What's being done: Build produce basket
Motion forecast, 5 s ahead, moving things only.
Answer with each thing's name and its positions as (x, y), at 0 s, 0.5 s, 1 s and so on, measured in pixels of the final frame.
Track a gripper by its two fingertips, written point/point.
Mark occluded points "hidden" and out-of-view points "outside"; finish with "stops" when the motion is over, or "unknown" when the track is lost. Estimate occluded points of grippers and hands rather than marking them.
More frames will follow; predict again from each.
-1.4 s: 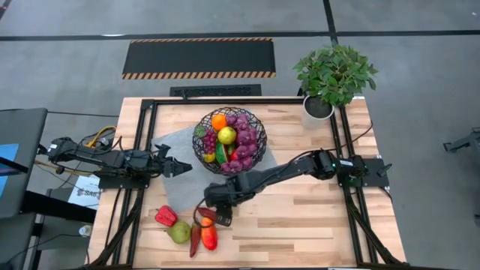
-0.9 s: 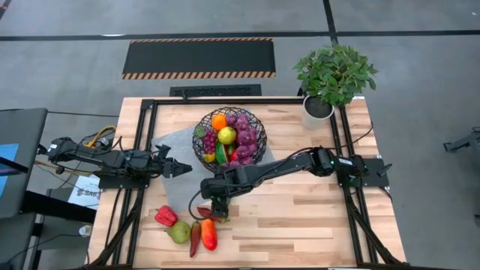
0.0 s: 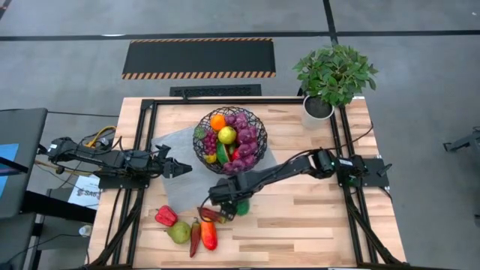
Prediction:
dark green lime: (241, 206) hidden hidden hidden hidden hidden (231, 211) (233, 213) (232, 211) hidden (223, 154)
robot's right gripper: (229, 209)/(238, 194) (233, 215)/(246, 202) (234, 216)/(248, 204) (234, 217)/(247, 206) (232, 213)/(235, 210) (227, 216)/(232, 210) (219, 213)/(232, 198) (225, 216)/(239, 204) (225, 214)/(237, 204) (209, 183)/(221, 172) (210, 156)/(223, 146)

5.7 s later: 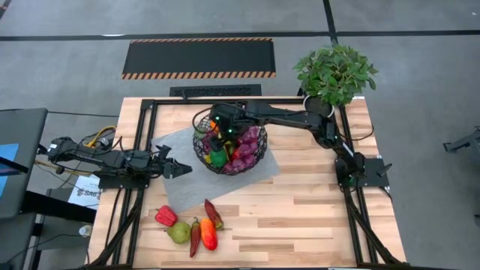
dark red chili pepper: (214, 214) (214, 214) (214, 214) hidden (223, 200) (219, 169) (215, 138) (218, 138) (222, 145) stops
red-orange mango: (209, 233) (209, 233) (205, 233) (195, 231) (191, 229) stops
dark red chili pepper: (195, 238) (195, 238) (191, 240) (183, 245) (179, 248) stops
green pear: (179, 232) (179, 232) (172, 235) (160, 241) stops
robot's left gripper: (191, 168)/(192, 170) (191, 170)/(192, 172) (191, 172)/(192, 173) (191, 173)/(193, 175) (191, 172)/(193, 174) (191, 172)/(193, 173) (192, 171)/(194, 173) (191, 172)/(194, 173) (191, 176)/(192, 178) (186, 191)/(186, 193) (171, 188)/(171, 195)
robot's right gripper: (211, 150)/(225, 142) (213, 203)/(225, 188) (210, 225)/(221, 209) (212, 223)/(224, 209) (222, 217)/(227, 211) (214, 196)/(218, 192) (213, 142)/(217, 138) (220, 135)/(231, 127) (211, 164)/(221, 155) (207, 202)/(216, 190) (200, 218)/(209, 207)

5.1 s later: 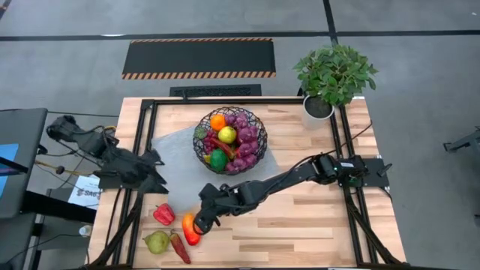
red-orange mango: (191, 229) (191, 229) (191, 229) (193, 231) (202, 238) (211, 243) (211, 243) (211, 243) (211, 243) (217, 240) (225, 235)
red bell pepper: (164, 214) (164, 214) (165, 214) (173, 217) (191, 220) (199, 218) stops
dark red chili pepper: (179, 248) (179, 248) (179, 248) (181, 249) (185, 254) (188, 257) (188, 257) (188, 257) (188, 257) hidden hidden
robot's left gripper: (167, 185)/(169, 192) (154, 194)/(160, 208) (145, 206)/(153, 220) (157, 209)/(165, 224) (189, 216)/(192, 233) (187, 207)/(189, 224) (176, 216)/(176, 232) (152, 239)/(147, 257) (167, 263)/outside (188, 268)/outside (213, 241)/(213, 241)
robot's right gripper: (197, 217)/(206, 205) (191, 226)/(201, 216) (190, 228)/(200, 218) (191, 234)/(200, 223) (194, 232)/(204, 221) (207, 246)/(215, 232) (217, 241)/(227, 229) (221, 254)/(231, 241) (222, 254)/(230, 240) (226, 261)/(233, 246) (227, 262)/(234, 246)

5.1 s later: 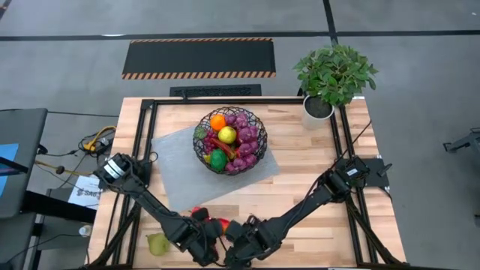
red-orange mango: (227, 234) (227, 232) (230, 229) (232, 227) (234, 225) hidden (245, 221) (237, 214) (234, 189) (230, 163) (227, 143)
robot's left gripper: (217, 237)/(217, 237) (220, 237)/(220, 237) (210, 238)/(210, 238) (188, 234)/(190, 248) (176, 231)/(178, 248) (174, 230)/(177, 247) (172, 231)/(176, 248) (170, 233)/(173, 250) (169, 231)/(174, 247) stops
robot's right gripper: (229, 251)/(237, 237) (233, 241)/(239, 225) (227, 244)/(232, 228) (223, 235)/(232, 216) (222, 233)/(232, 214) (229, 229)/(238, 212) (234, 226)/(239, 212) (223, 223)/(227, 210) (210, 146)/(219, 138) (215, 136)/(228, 129) (218, 146)/(232, 136)

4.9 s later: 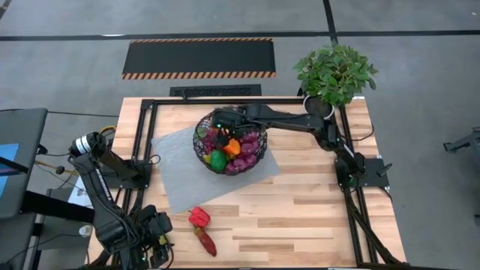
red bell pepper: (199, 218) (199, 218) (199, 218) (198, 213) (197, 209) (198, 176) (218, 126) (229, 123) stops
robot's left gripper: (168, 229)/(174, 245) (159, 232)/(164, 248) (157, 233)/(162, 249) (159, 231)/(164, 246) (159, 231)/(164, 246) (160, 230)/(165, 246) (161, 229)/(166, 245) (161, 229)/(166, 244) (160, 226)/(166, 241) (160, 226)/(166, 241) (162, 224)/(170, 238)
robot's right gripper: (221, 140)/(235, 132) (207, 197)/(216, 181) (194, 223)/(202, 207) (200, 219)/(206, 206) (202, 215)/(204, 212) (196, 185)/(198, 181) (222, 120)/(226, 117) (231, 131)/(239, 125) (232, 131)/(243, 122) (199, 217)/(206, 202) (202, 245)/(208, 230)

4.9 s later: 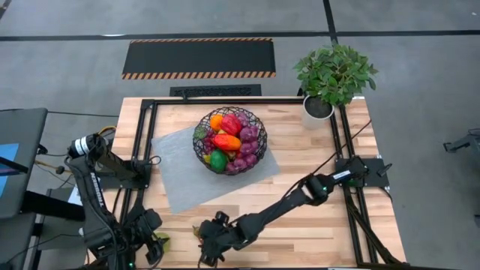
dark red chili pepper: (205, 241) (215, 235) (212, 195) (221, 153) (230, 154) stops
green pear: (158, 243) (158, 243) (158, 243) (158, 243) (158, 243) (158, 243) (165, 243) (171, 243) (180, 241) (197, 234) (205, 227)
robot's left gripper: (162, 225)/(169, 239) (163, 224)/(170, 238) (163, 224)/(170, 238) (163, 224)/(171, 237) (164, 223)/(171, 237) (151, 231)/(156, 247) (156, 246)/(156, 266) (156, 240)/(154, 259) (176, 236)/(176, 254) (192, 229)/(194, 243) (199, 227)/(201, 233)
robot's right gripper: (199, 247)/(204, 232) (212, 237)/(217, 226) (208, 199)/(211, 195) (211, 156)/(216, 150) (226, 156)/(234, 147) (225, 155)/(233, 143) (226, 164)/(234, 151) (228, 169)/(235, 155) (228, 199)/(234, 184) (225, 228)/(232, 213) (231, 236)/(238, 222)

